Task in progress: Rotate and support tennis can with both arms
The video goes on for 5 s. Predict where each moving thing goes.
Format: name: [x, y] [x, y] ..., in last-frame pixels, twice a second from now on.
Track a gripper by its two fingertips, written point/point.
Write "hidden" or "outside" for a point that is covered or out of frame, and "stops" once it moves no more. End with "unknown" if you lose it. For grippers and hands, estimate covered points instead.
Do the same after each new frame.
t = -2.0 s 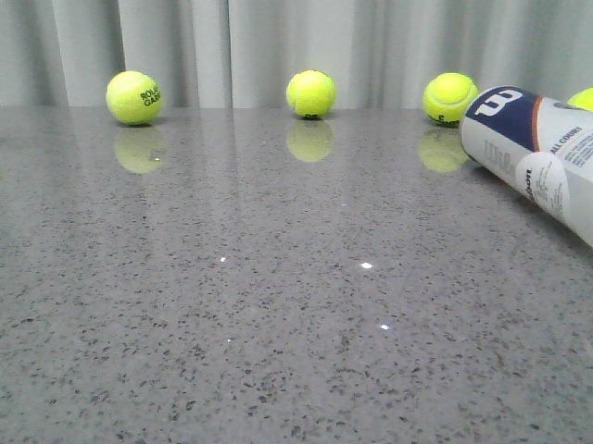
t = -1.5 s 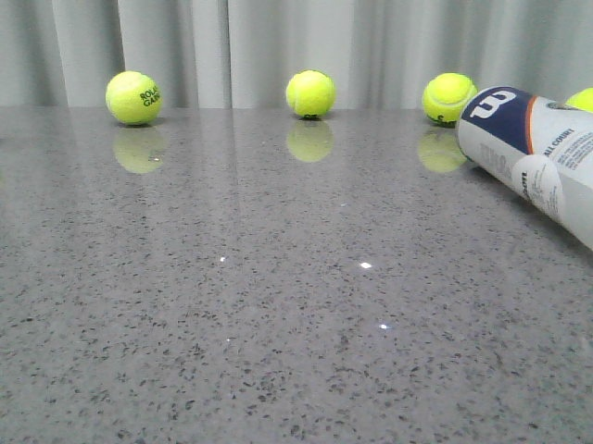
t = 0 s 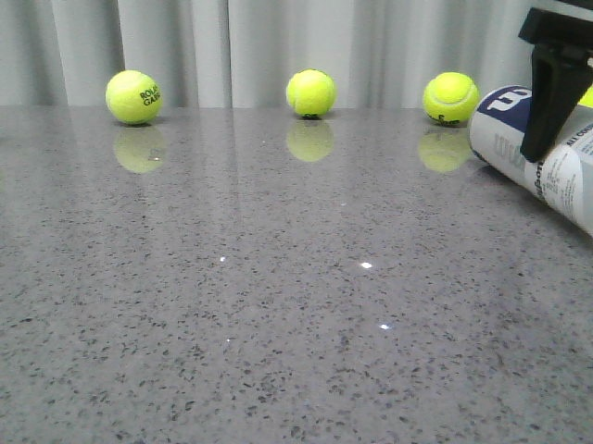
white and blue tennis can: [552, 155] [528, 114] [446, 82] [383, 130] [378, 144] [372, 158] stops
robot's right gripper: [533, 144]/outside [530, 115]/outside [411, 73]/[415, 54] [379, 164]/[369, 139] [377, 165]/[366, 136] [376, 161]/[366, 130] [388, 23]/[389, 19] [398, 1]/[398, 1] outside outside outside

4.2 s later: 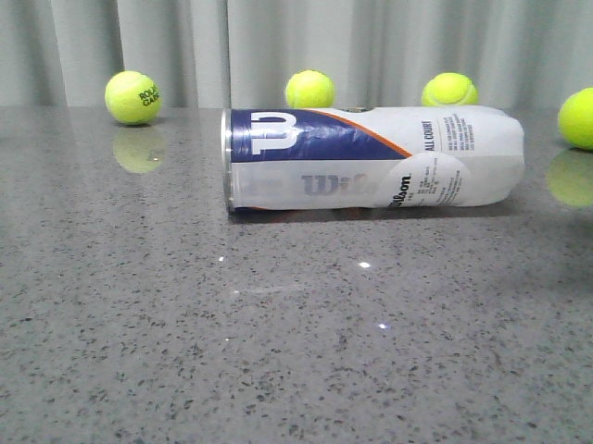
white and blue tennis can: [372, 158] [372, 158] [372, 158] [372, 158] [372, 158] [372, 158] [372, 158] [375, 158] [382, 140] [380, 70] [310, 2]
robot's left gripper: outside outside outside outside outside outside/[11, 37] [176, 139]/[207, 91] [284, 162]/[306, 121] [307, 115]/[310, 107] [309, 33]/[312, 25] outside

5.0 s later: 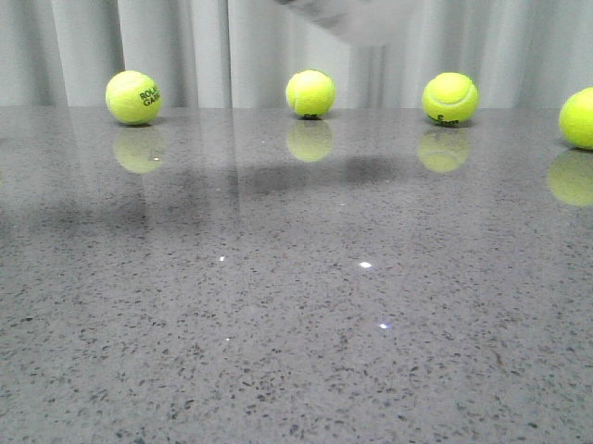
white and blue tennis can: [310, 2] [222, 37] [201, 66] [205, 78] [218, 68] stops

